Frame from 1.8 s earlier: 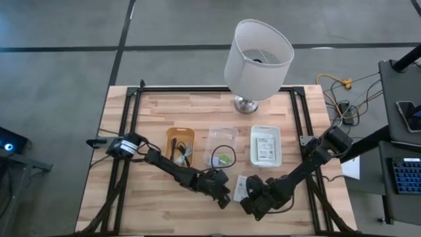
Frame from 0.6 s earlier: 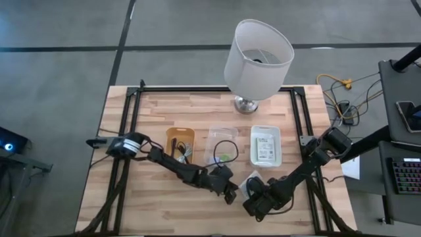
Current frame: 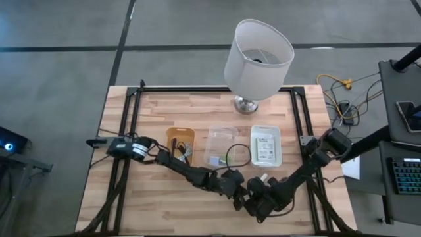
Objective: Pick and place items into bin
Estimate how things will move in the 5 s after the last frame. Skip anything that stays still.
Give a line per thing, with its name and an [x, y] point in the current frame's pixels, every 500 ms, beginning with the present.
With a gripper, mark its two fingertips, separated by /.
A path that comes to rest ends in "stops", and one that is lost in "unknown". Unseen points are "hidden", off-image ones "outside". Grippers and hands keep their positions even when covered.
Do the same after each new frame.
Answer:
white labeled packet: [258, 184] [259, 184] [259, 184] [259, 184] [260, 185] [263, 185] [270, 178] [274, 158] [269, 148] [265, 148] [263, 147]
robot's left gripper: [249, 192]/[249, 192] [250, 191]/[250, 191] [251, 191]/[251, 191] [251, 190]/[251, 190] [252, 191]/[252, 191] [251, 193]/[251, 193] [240, 190]/[240, 190] [218, 178]/[218, 178] [204, 178]/[204, 178] [195, 177]/[195, 177] [196, 176]/[196, 176]
robot's right gripper: [254, 196]/[254, 196] [261, 201]/[261, 201] [265, 204]/[264, 198] [259, 195]/[256, 187] [262, 192]/[258, 185] [262, 190]/[259, 186] [262, 189]/[262, 188] [270, 167]/[271, 167] [268, 146]/[269, 146] [264, 148]/[265, 148] [266, 144]/[272, 144]

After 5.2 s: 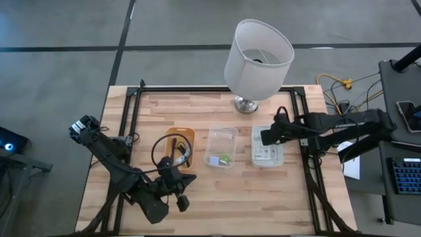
robot's left gripper: [196, 175]/[196, 175] [203, 168]/[203, 168] [206, 149]/[206, 149] [172, 125]/[172, 125] [172, 126]/[172, 126] [169, 122]/[169, 122] [164, 119]/[164, 119] [164, 122]/[164, 122] [166, 124]/[166, 124] [165, 131]/[165, 131] [165, 131]/[165, 131]
robot's right gripper: [266, 139]/[272, 138] [257, 156]/[261, 151] [264, 160]/[265, 156] [279, 138]/[280, 135] [286, 128]/[286, 123] [278, 139]/[276, 135] [272, 138]/[271, 134] [269, 131]/[269, 128] [268, 131]/[269, 128] [269, 129]/[270, 127] [272, 116]/[274, 114]

